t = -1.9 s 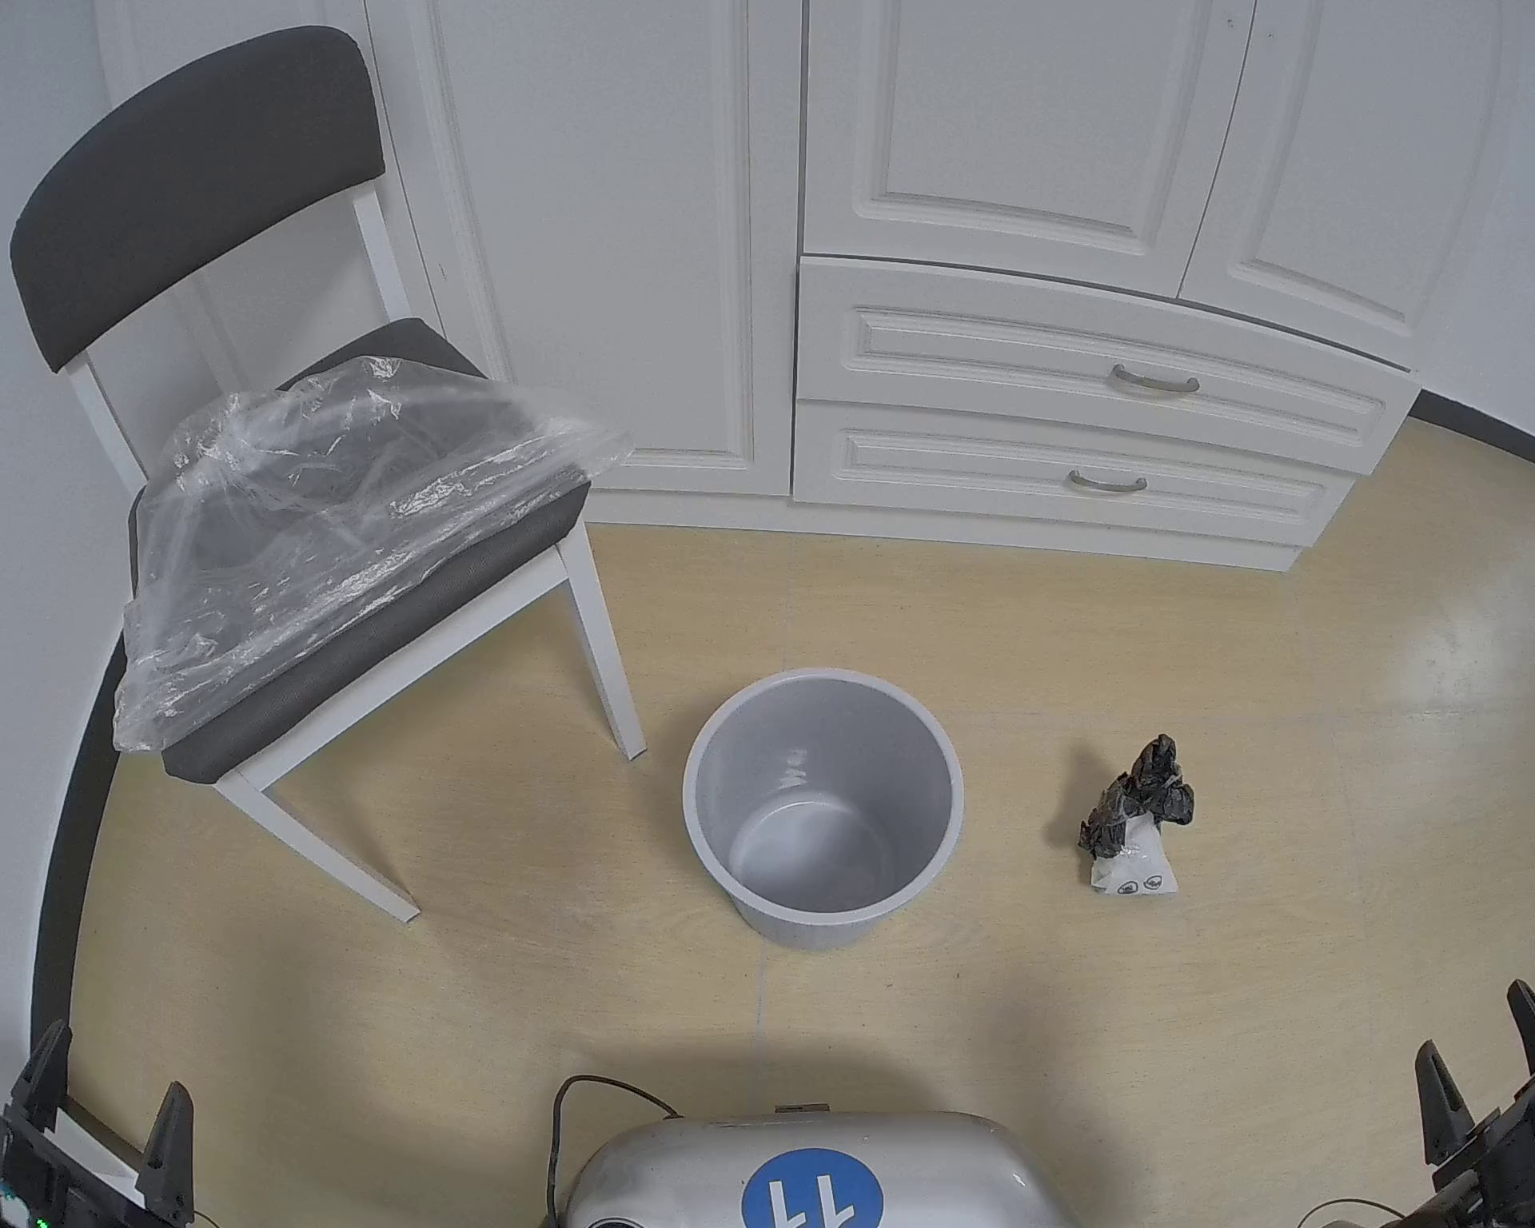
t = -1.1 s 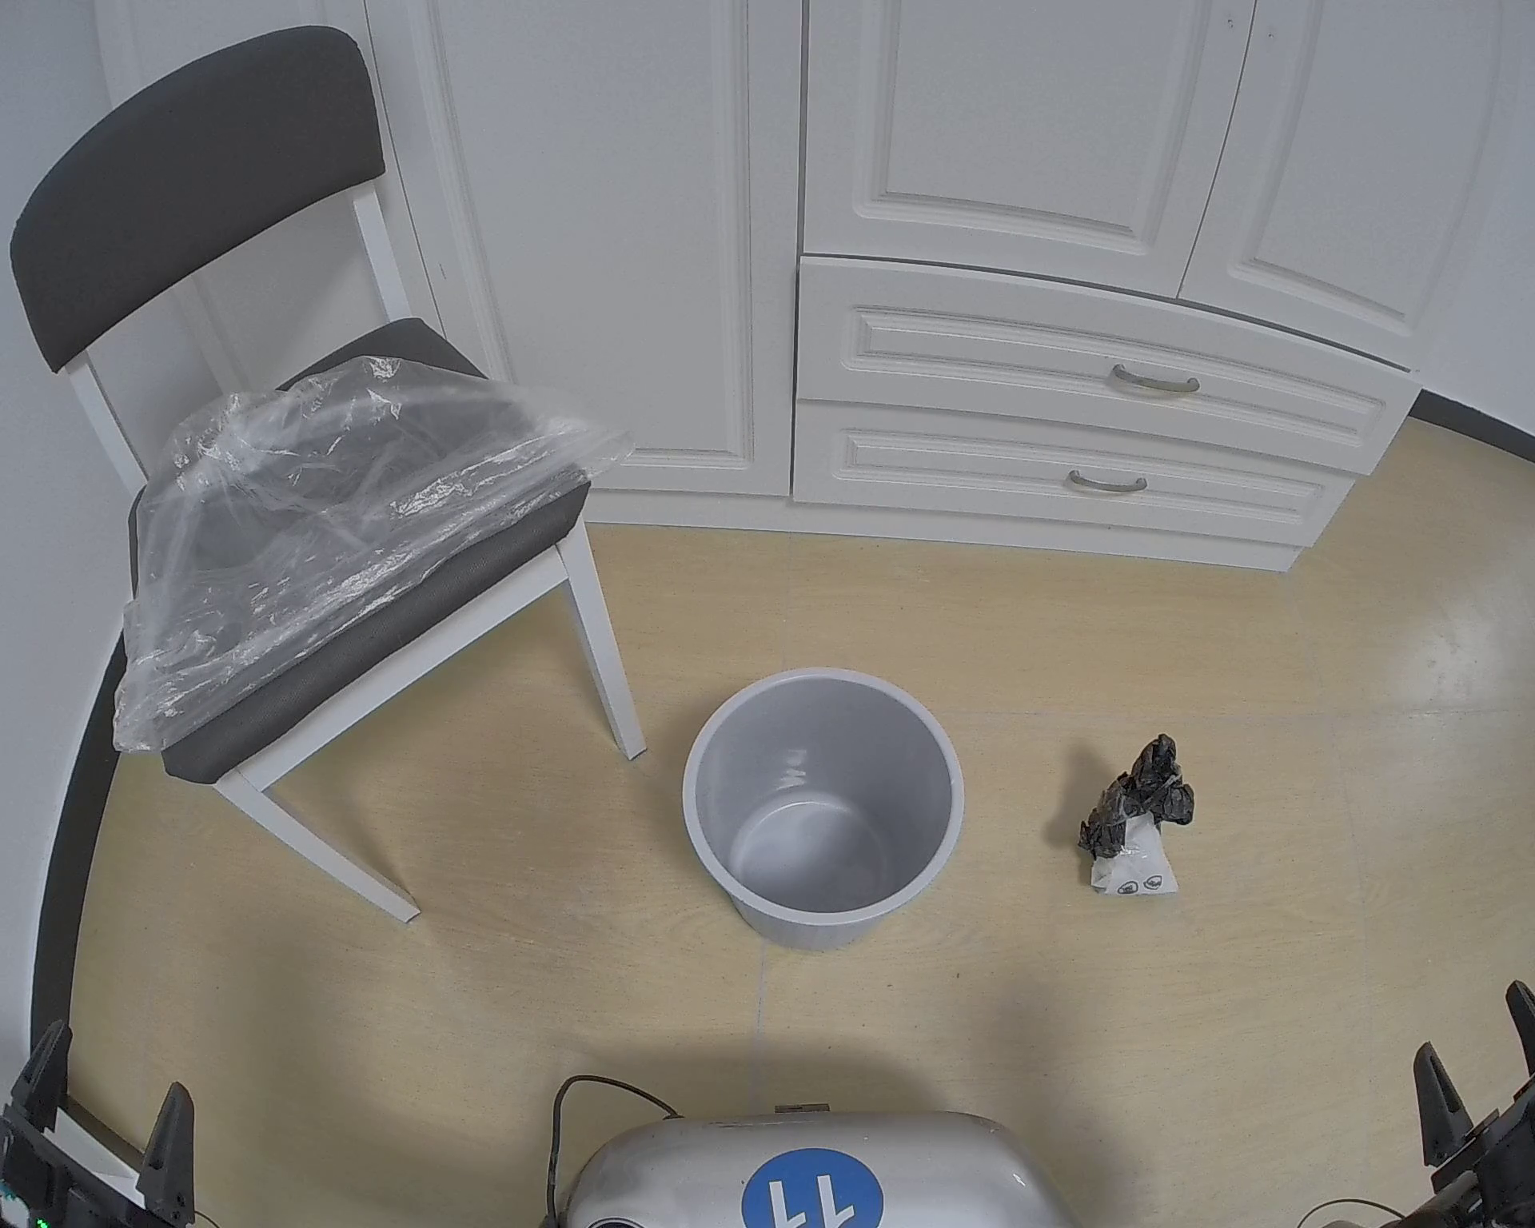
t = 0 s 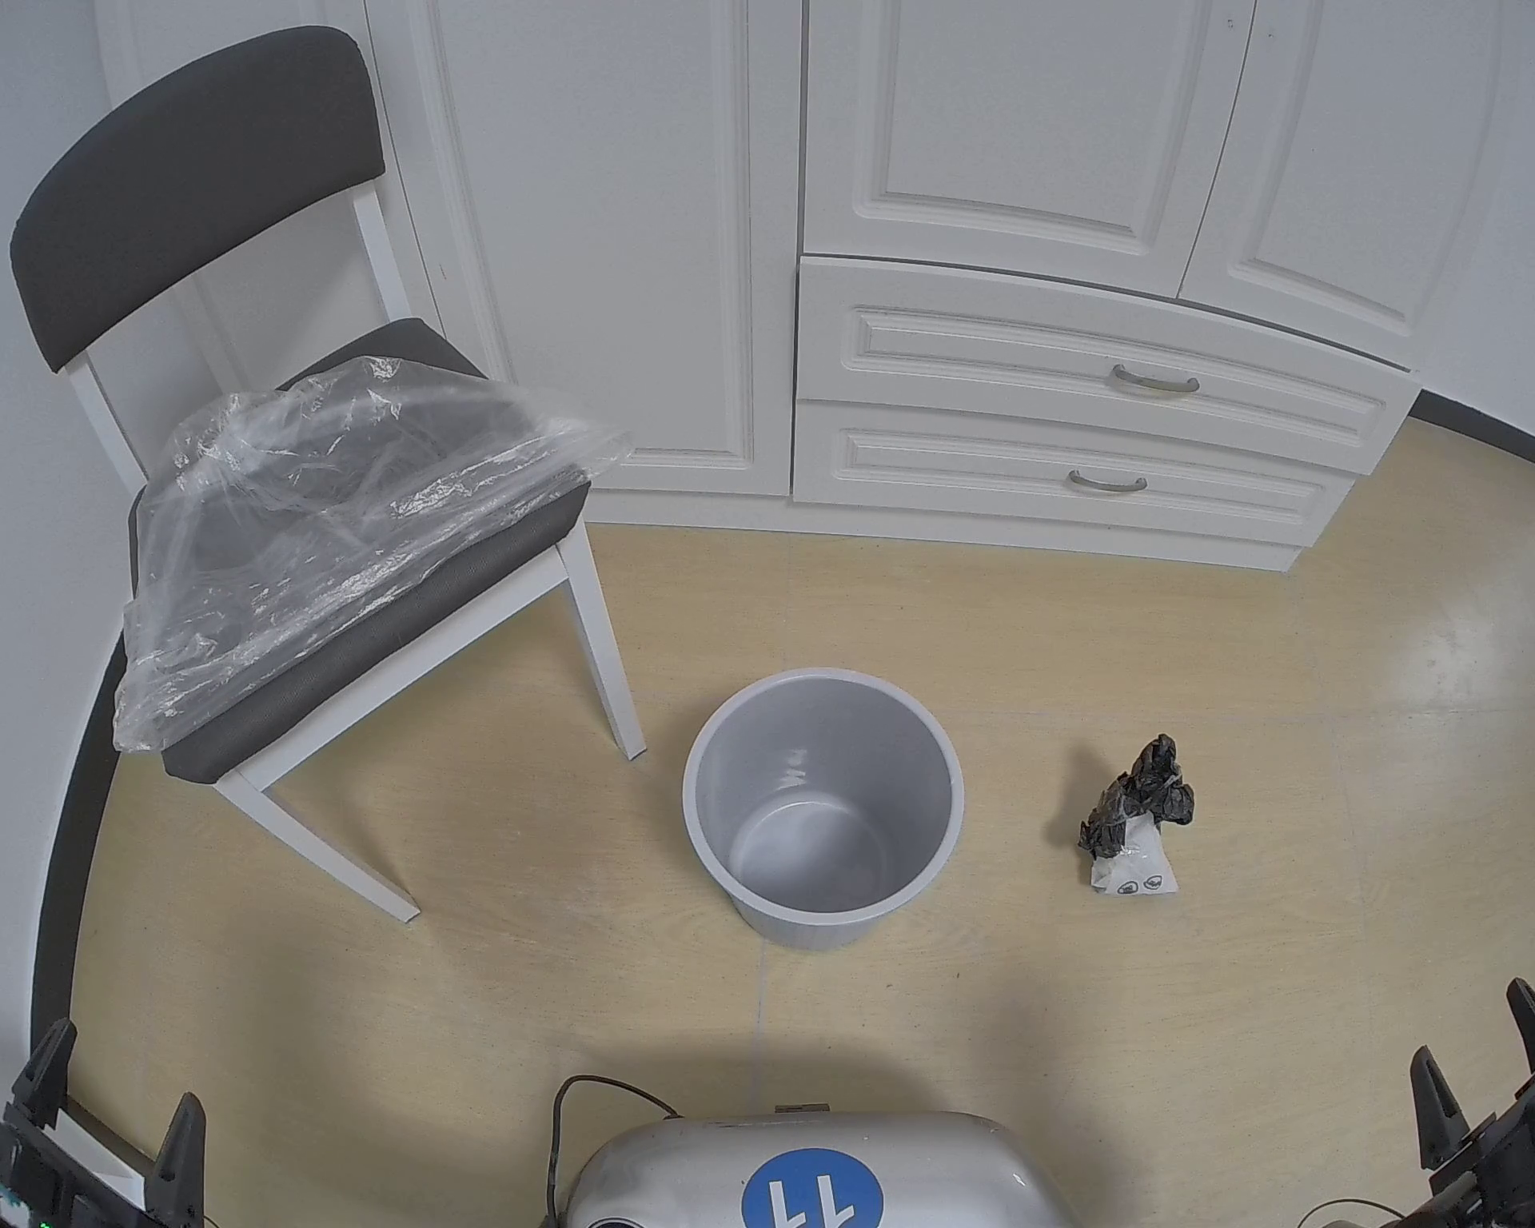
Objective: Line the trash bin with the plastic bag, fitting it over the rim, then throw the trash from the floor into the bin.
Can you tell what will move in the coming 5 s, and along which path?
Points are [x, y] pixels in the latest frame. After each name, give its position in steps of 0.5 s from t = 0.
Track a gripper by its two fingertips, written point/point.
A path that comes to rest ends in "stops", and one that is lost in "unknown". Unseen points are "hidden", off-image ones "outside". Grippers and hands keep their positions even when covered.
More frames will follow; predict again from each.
robot's left gripper: [72, 1026]/[191, 1096] [67, 1029]/[174, 1082] outside/[29, 999] outside/[38, 882] outside/[98, 761] [45, 702]/[140, 730] [67, 736]/[156, 756] [70, 692]/[153, 689] [70, 709]/[150, 706] [65, 683]/[142, 671] [40, 619]/[113, 592]
robot's right gripper: [1423, 1051]/[1511, 987] [1448, 1025]/[1531, 964] [1499, 993]/outside [1478, 974]/outside [1441, 694]/[1516, 678] [1295, 607]/[1379, 628] [1246, 640]/[1335, 657] [1242, 644]/[1331, 662] [1246, 640]/[1334, 658] stops

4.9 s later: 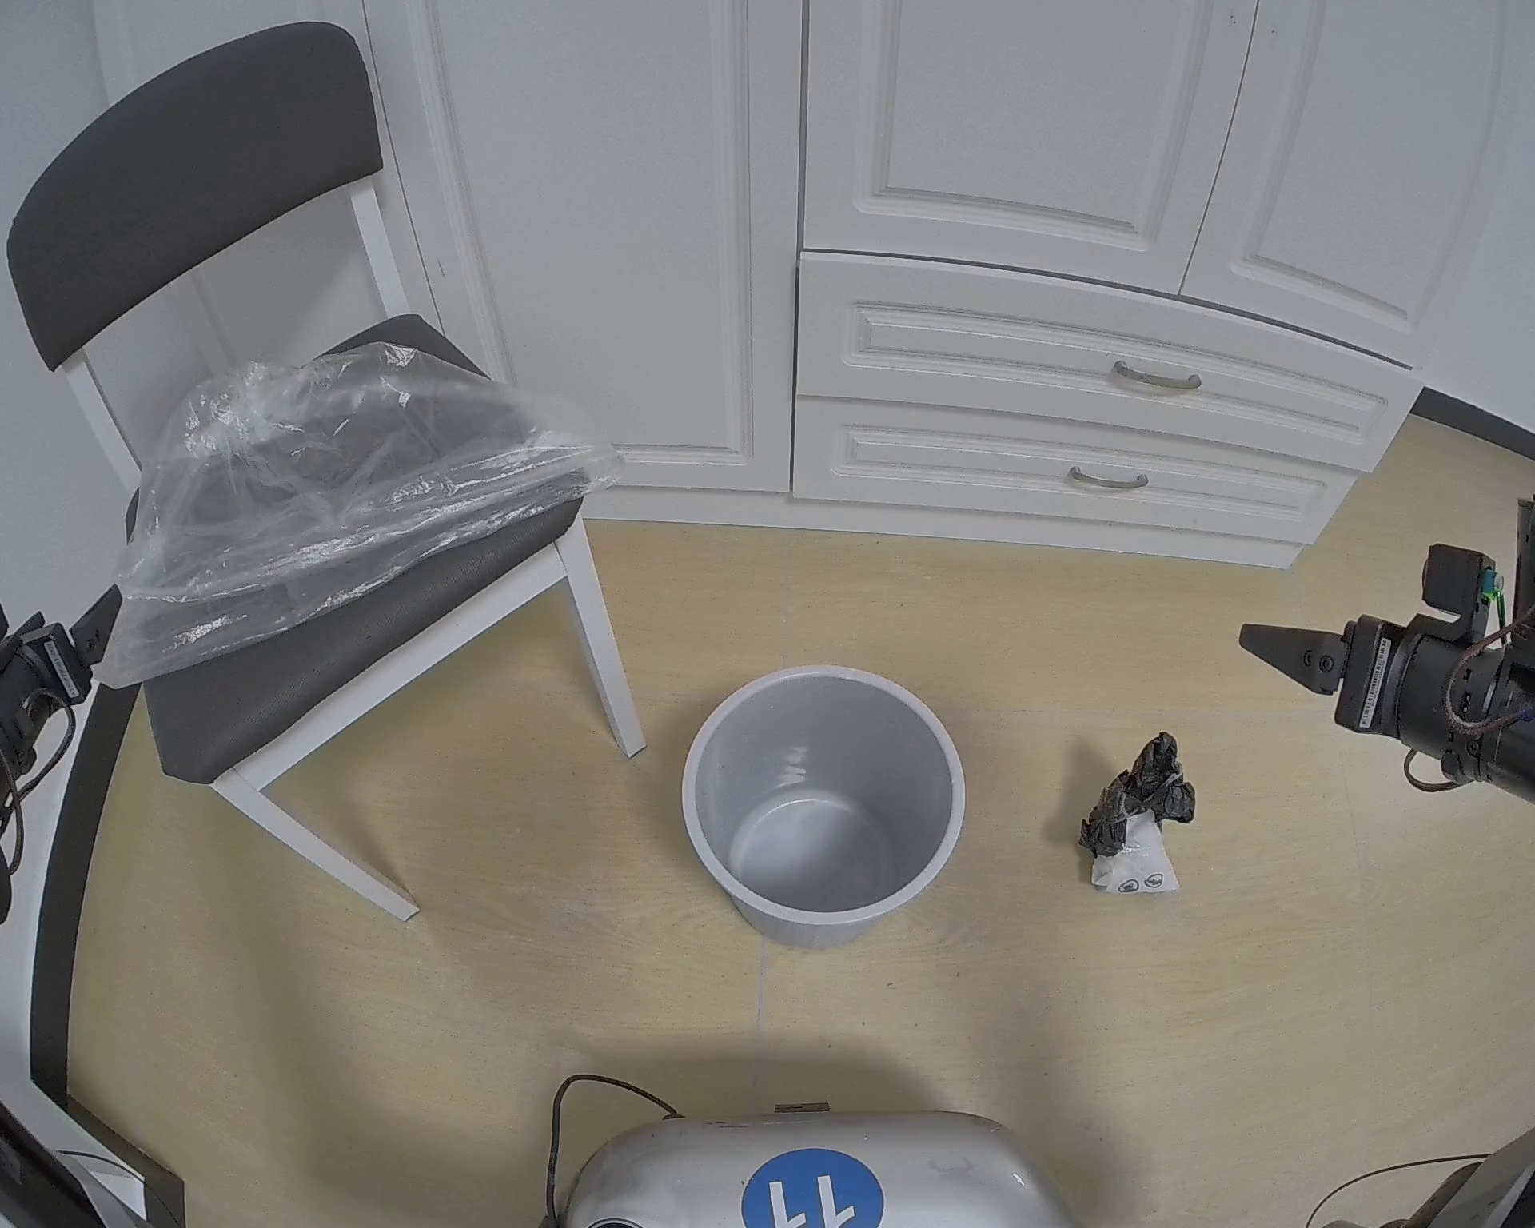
robot's left gripper: [39, 620]/[112, 593] [51, 644]/[124, 622] [40, 689]/[114, 670] [47, 705]/[119, 688] [63, 712]/[136, 695] [73, 682]/[141, 654] [79, 664]/[147, 640] [99, 657]/[158, 639] [104, 670]/[160, 652] [127, 660]/[131, 659] [119, 615]/[123, 614]
robot's right gripper: [1248, 634]/[1336, 653] [1234, 646]/[1324, 661] [1221, 664]/[1313, 675] [1217, 669]/[1309, 679] [1218, 668]/[1309, 678] [1219, 666]/[1311, 677] [1220, 664]/[1312, 675] [1223, 660]/[1314, 671] [1223, 661]/[1314, 671] [1223, 665]/[1314, 674] [1237, 686]/[1330, 660]

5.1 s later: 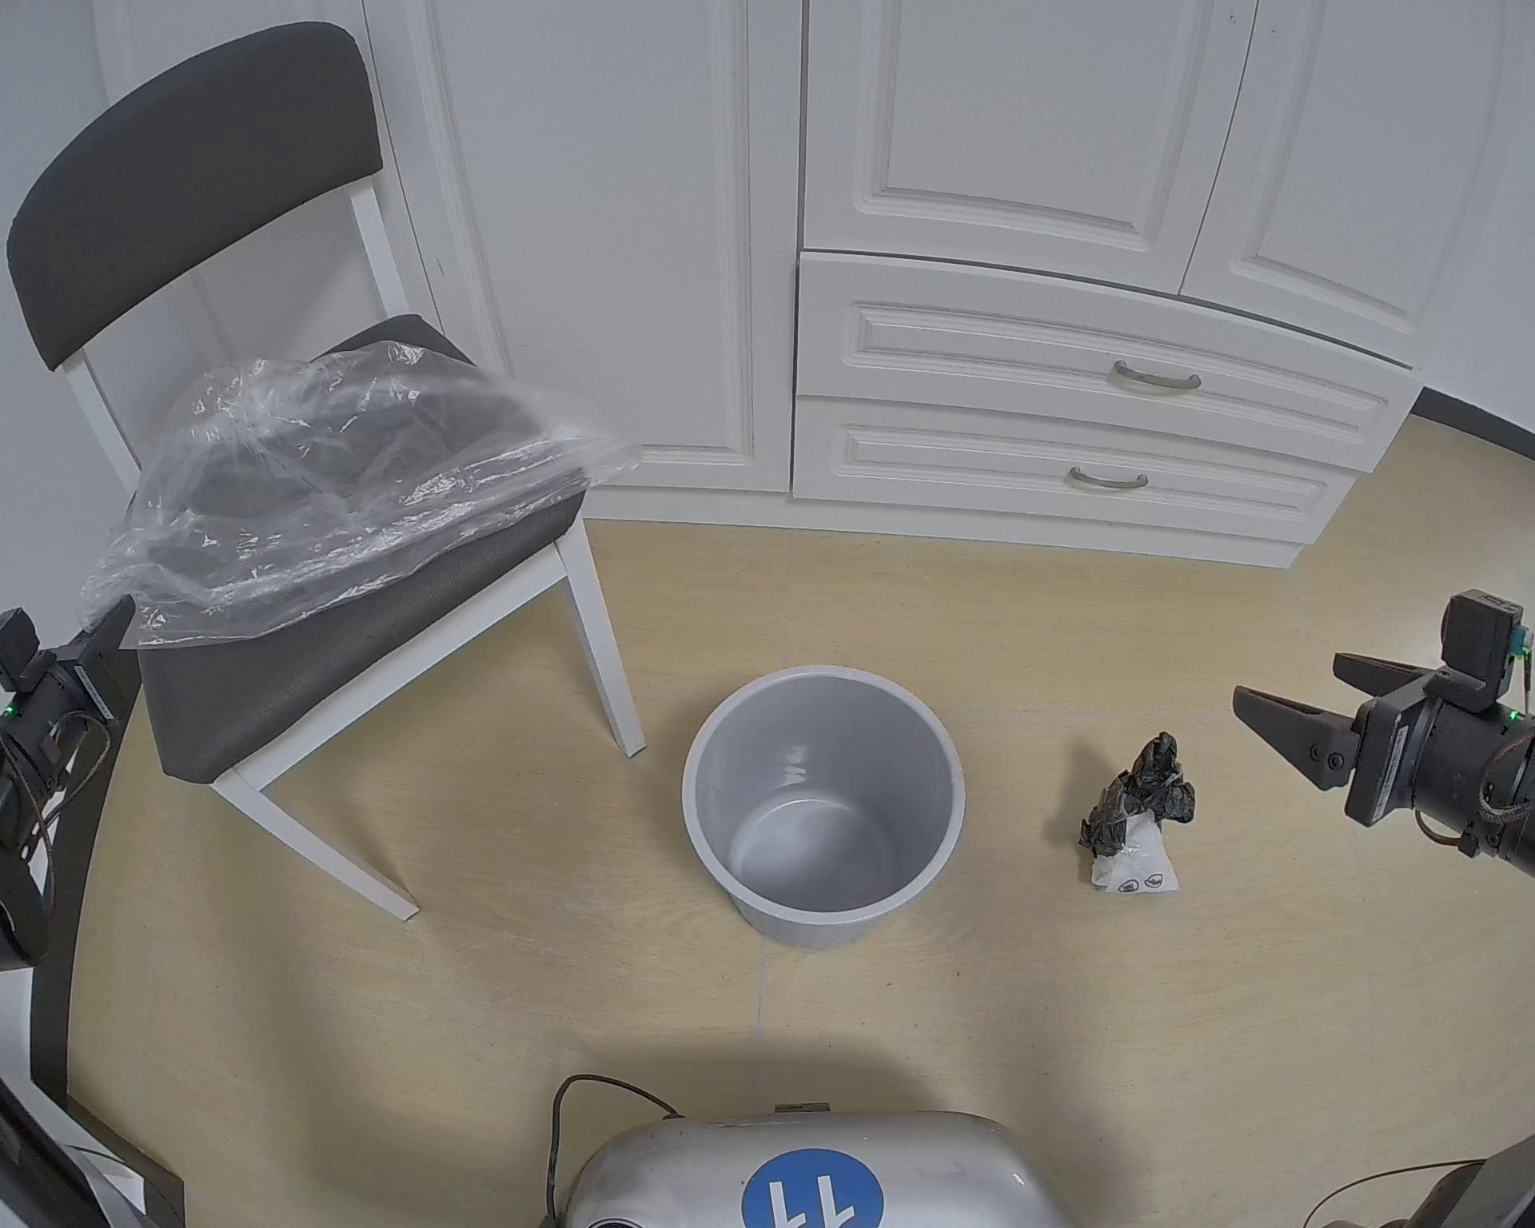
clear plastic bag: [336, 484] [353, 496] [384, 484] [432, 372] [502, 486] [525, 524] [518, 543] [496, 545] [472, 542] [471, 548] [468, 555]
robot's left gripper: [123, 604]/[126, 603] [154, 632]/[157, 631] [161, 485]/[165, 484] [250, 268]/[254, 266] [357, 385]/[361, 384] [370, 383]/[374, 383] [337, 340]/[341, 340] [309, 315]/[314, 314] [297, 306]/[301, 306] [297, 327]/[301, 327] [298, 336]/[302, 336]
robot's right gripper: [1242, 696]/[1337, 663] [1249, 700]/[1349, 657] [1212, 739]/[1321, 681] [1140, 821]/[1258, 747] [1109, 856]/[1230, 778] [994, 786]/[1128, 742] [834, 768]/[983, 768] [720, 859]/[888, 838] [691, 760]/[856, 762] [757, 703]/[912, 716] [791, 695]/[935, 713]

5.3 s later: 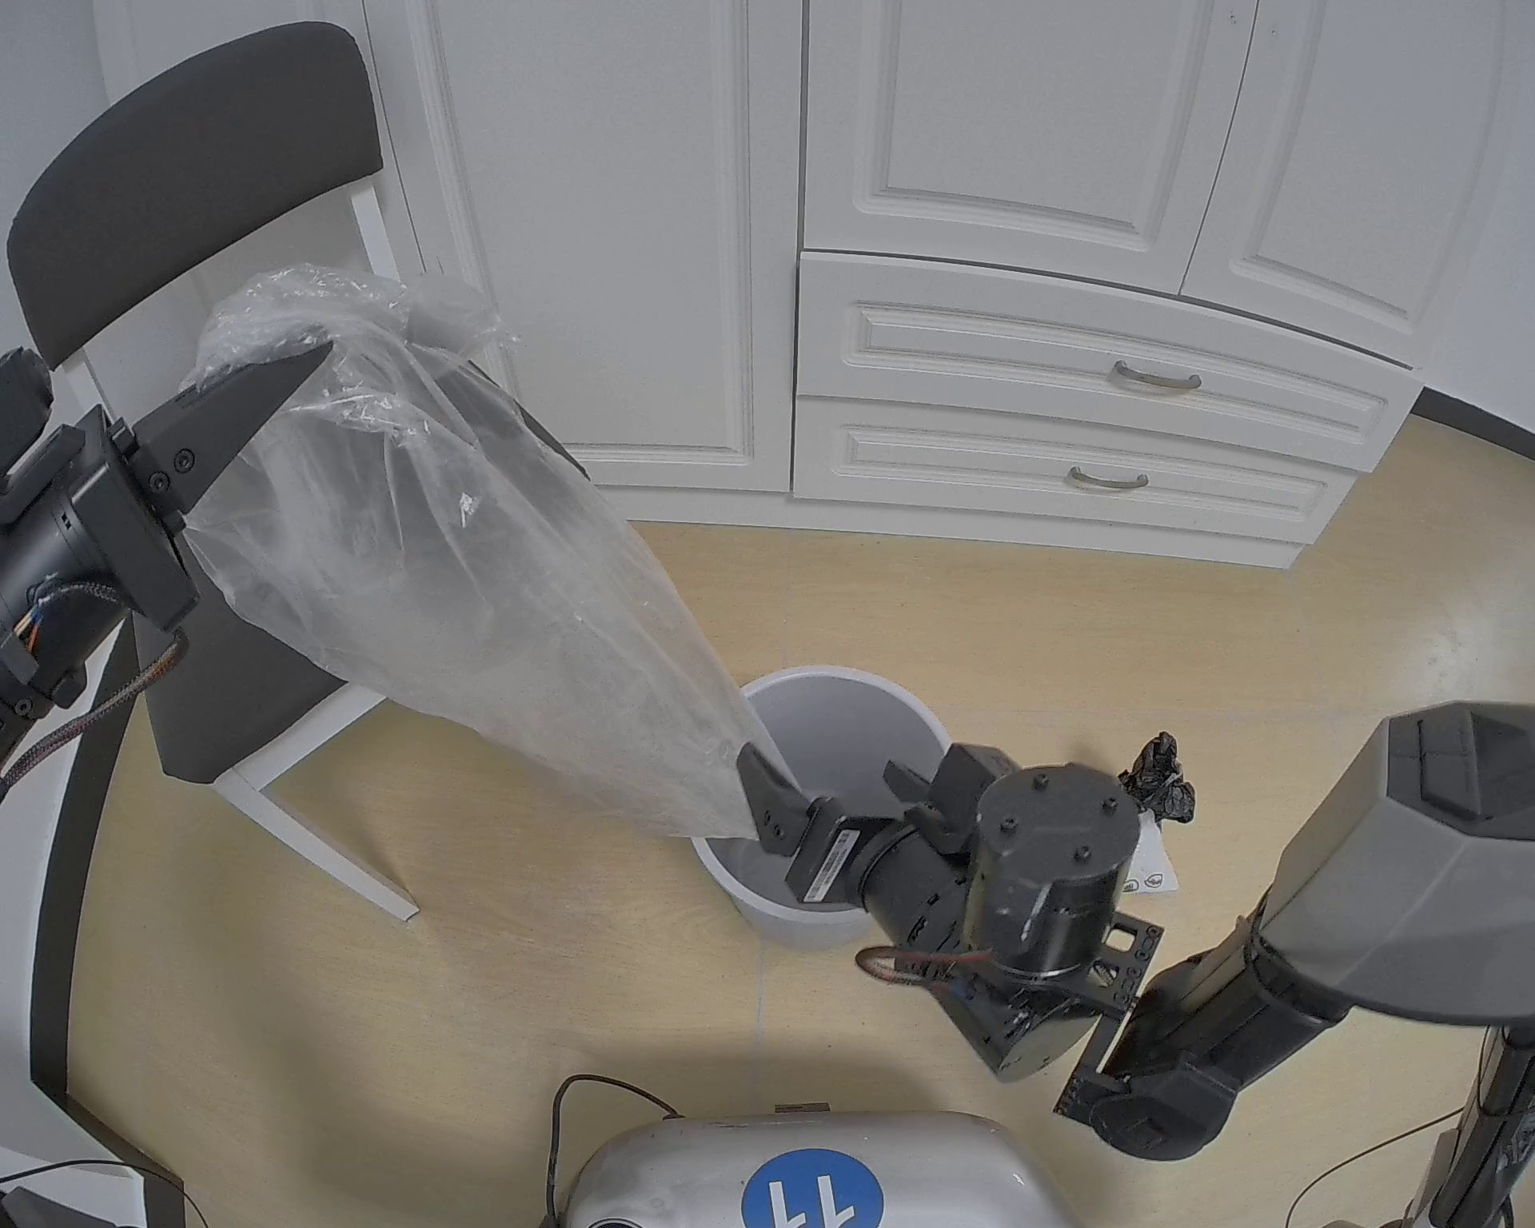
clear plastic bag: [465, 559] [459, 586] [444, 574] [433, 539] [433, 512] [427, 483] [406, 451] [418, 457] [434, 478] [433, 492] [429, 506]
robot's left gripper: [313, 334]/[317, 334] [326, 318]/[331, 319] [325, 294]/[329, 294] [298, 259]/[301, 258] [284, 241]/[287, 241] [269, 175]/[270, 173] [241, 124]/[239, 120] stops
robot's right gripper: [749, 753]/[886, 768] [663, 908]/[805, 899] [641, 938]/[773, 935] [652, 886]/[774, 893] [656, 836]/[784, 845] [646, 814]/[782, 823] [647, 830]/[773, 844] [654, 814]/[782, 829] [669, 790]/[797, 807] [680, 848]/[809, 849] [663, 869]/[792, 871]

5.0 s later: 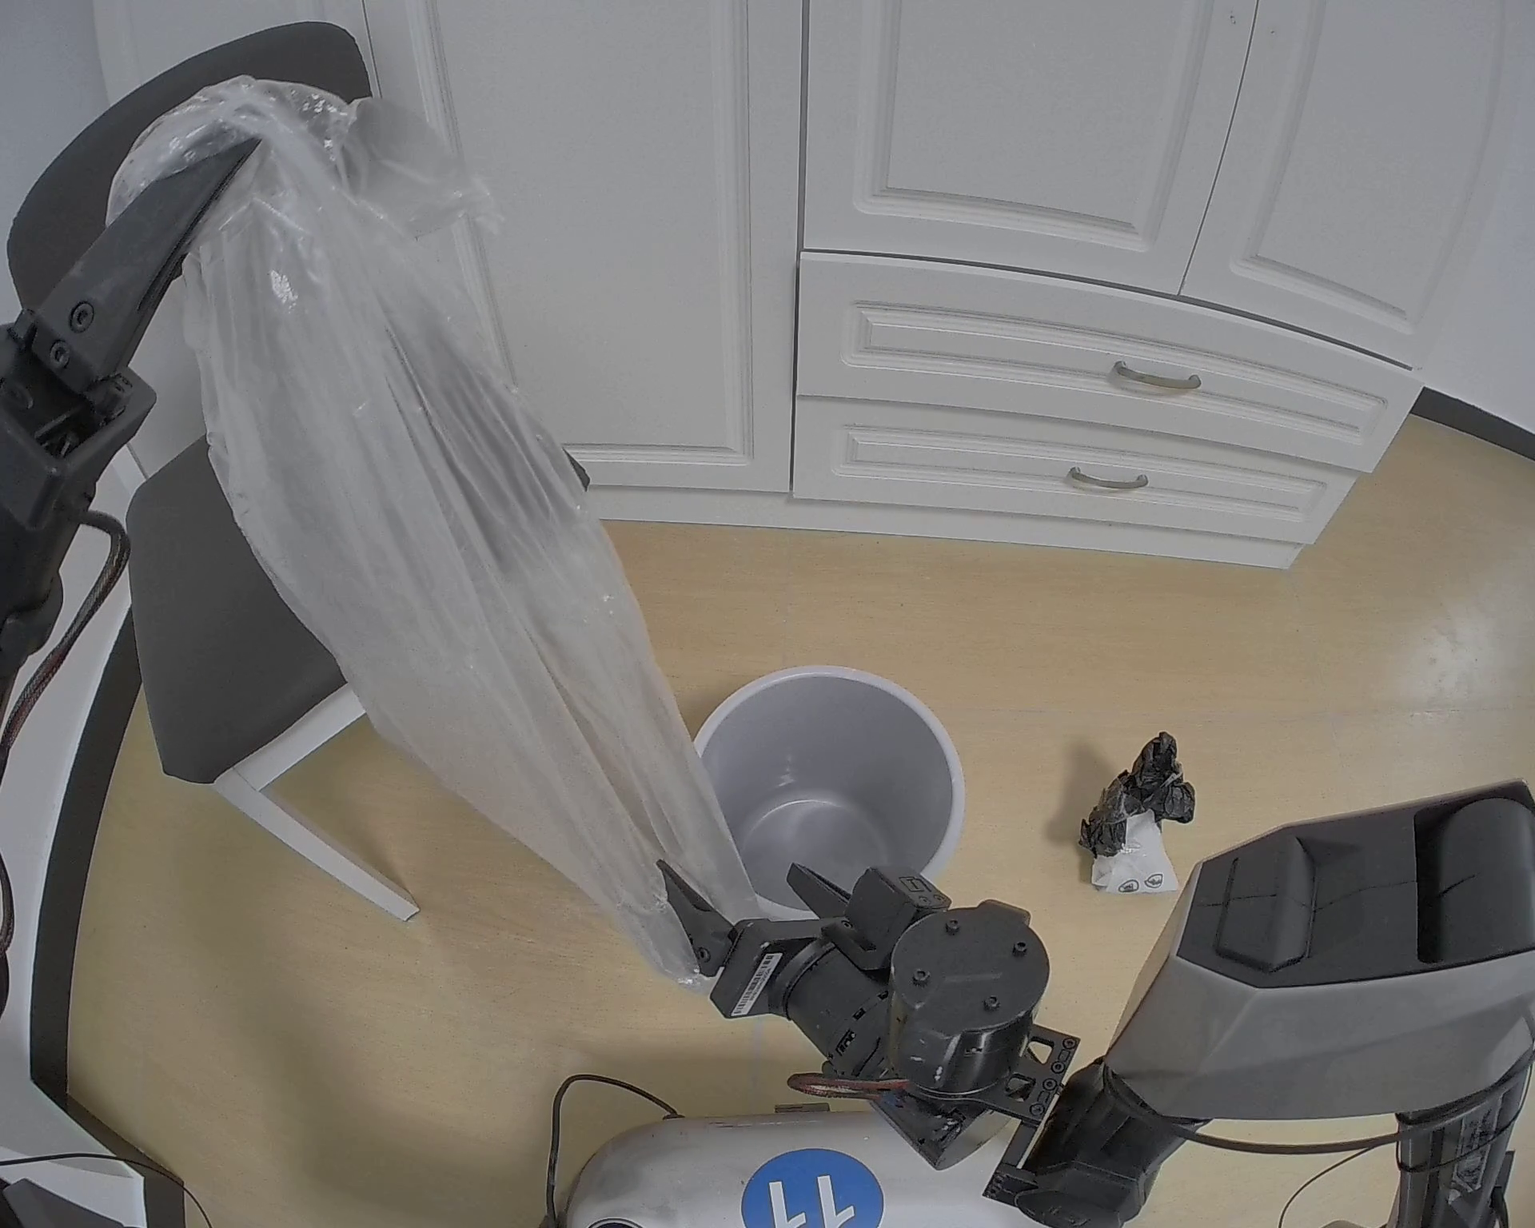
clear plastic bag: [429, 506] [425, 518] [423, 507] [422, 496] [447, 493] [479, 492] [578, 556] [722, 664] [808, 697] [835, 679] [837, 674]
robot's left gripper: [248, 123]/[247, 119] [254, 126]/[253, 122] [256, 128]/[255, 124] [252, 119]/[250, 115] [259, 126]/[258, 122] [282, 138]/[281, 134] [442, 337]/[446, 341] [596, 567]/[602, 574] [622, 627]/[629, 631] [636, 729]/[642, 734] [585, 692]/[591, 696]
robot's right gripper: [663, 869]/[792, 871] [650, 866]/[778, 891] [641, 833]/[768, 873] [646, 856]/[771, 891] [653, 845]/[754, 876] [706, 837]/[713, 838] [811, 760]/[819, 759] [978, 650]/[985, 649] [1047, 589]/[1054, 589] [1099, 541]/[1106, 542] [1114, 547]/[1121, 547]

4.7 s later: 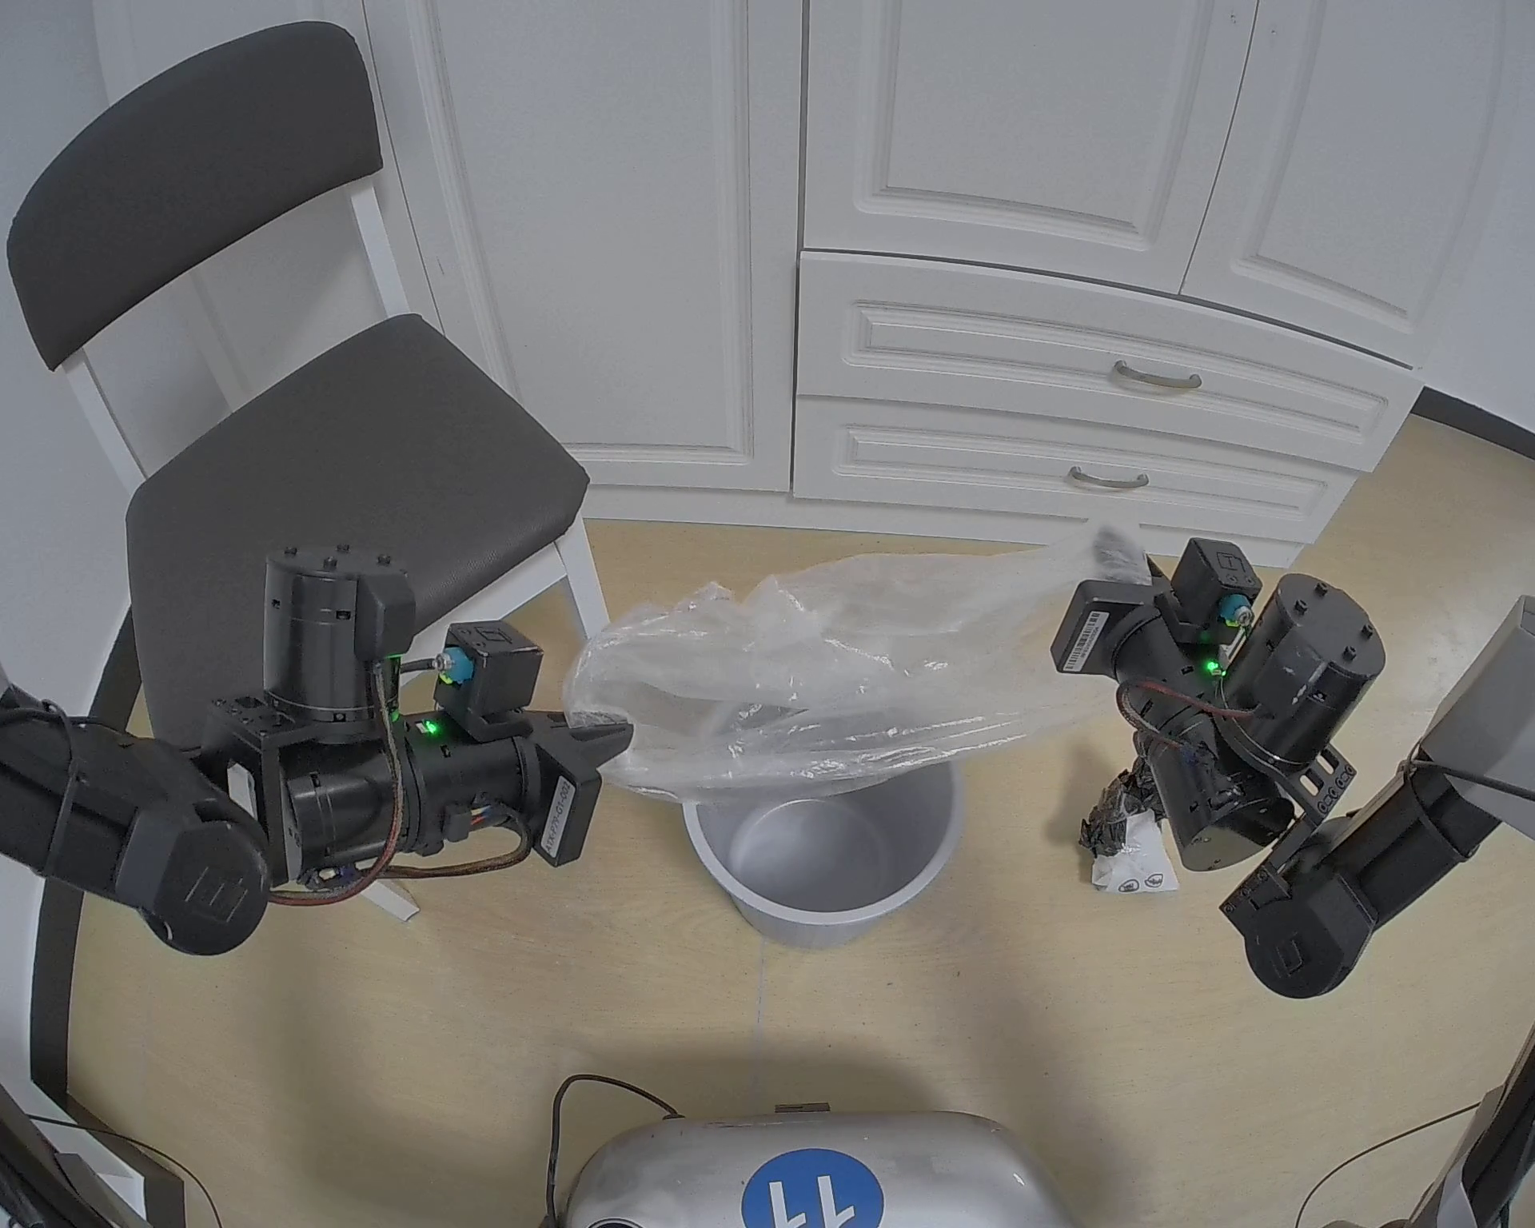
robot's left gripper: [621, 726]/[627, 730] [570, 679]/[576, 683] [556, 660]/[562, 664] [533, 639]/[539, 642] [518, 625]/[525, 628] [506, 616]/[513, 619] [500, 614]/[506, 617] [495, 614]/[501, 616] [498, 615]/[504, 618] [532, 555]/[538, 558] [608, 575]/[615, 579]
robot's right gripper: [1105, 535]/[1112, 536] [1121, 584]/[1128, 584] [1126, 674]/[1133, 672] [1150, 670]/[1156, 669] [1168, 655]/[1175, 654] [1177, 649]/[1183, 648] [1182, 657]/[1188, 656] [1185, 662]/[1191, 660] [1189, 659]/[1196, 658] [1154, 661]/[1160, 659] [1119, 661]/[1125, 658]

